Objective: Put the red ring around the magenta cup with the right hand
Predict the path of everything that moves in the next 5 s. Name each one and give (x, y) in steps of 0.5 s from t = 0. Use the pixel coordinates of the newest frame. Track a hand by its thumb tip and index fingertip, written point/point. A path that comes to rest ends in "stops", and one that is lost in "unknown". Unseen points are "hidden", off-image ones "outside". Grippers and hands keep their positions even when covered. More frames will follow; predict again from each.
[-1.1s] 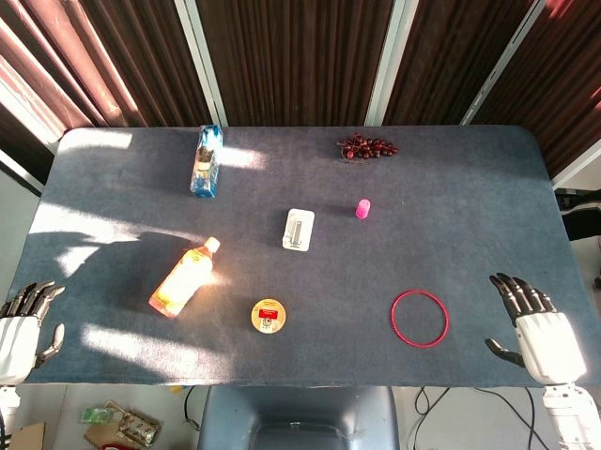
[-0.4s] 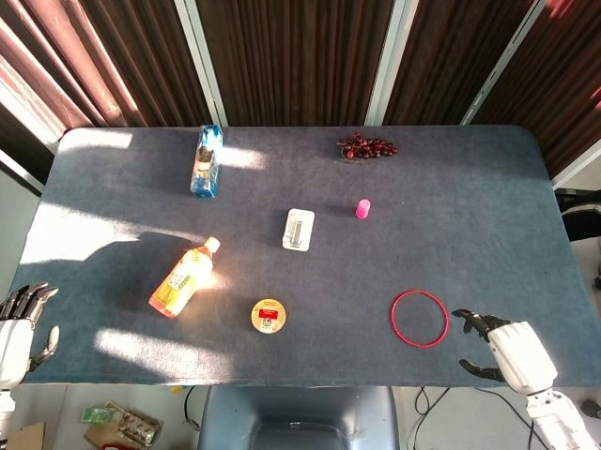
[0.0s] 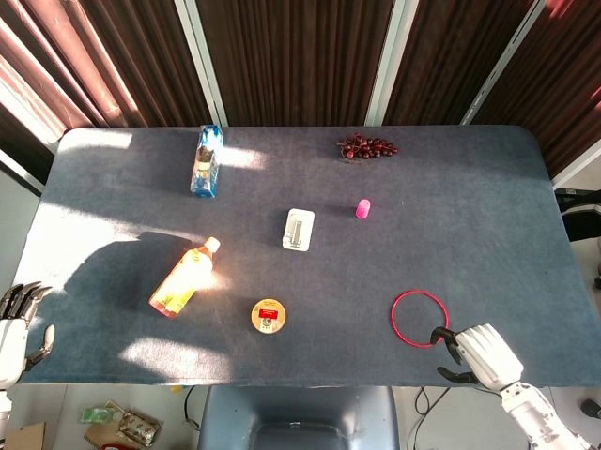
red ring: (420, 318) (420, 318) (420, 318) (420, 318) (420, 318) (420, 320) (430, 315) (436, 312) (433, 290) (416, 236) (391, 211)
right robot hand: (439, 368)/(433, 343) (431, 359)/(427, 343) (435, 354)/(433, 342) (437, 350)/(435, 338) (436, 349)/(435, 338) (438, 345)/(437, 339) (439, 344)/(439, 339) (439, 342)/(439, 338) (434, 320)/(434, 316) (414, 267)/(413, 263) (388, 241)/(388, 237)

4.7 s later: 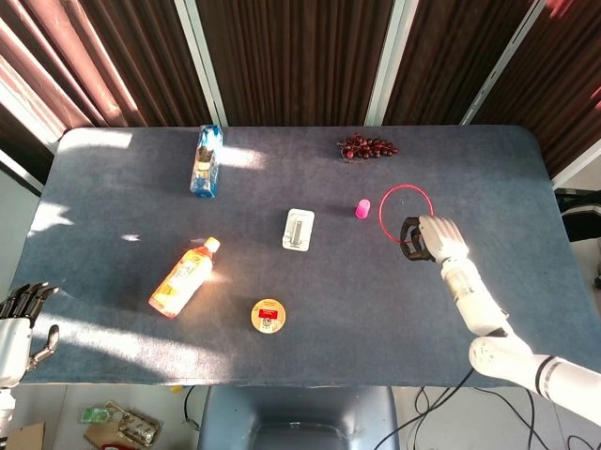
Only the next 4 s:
red ring: (407, 213) (381, 210) (359, 209) (351, 211) (354, 210) (354, 213) (354, 218) stops
right robot hand: (403, 244)/(403, 240) (378, 239)/(378, 235) (356, 235)/(356, 231) (349, 236)/(349, 233) (352, 235)/(353, 232) (354, 237)/(355, 231) (354, 246)/(354, 229) (372, 260)/(369, 232) (459, 304)/(462, 245)

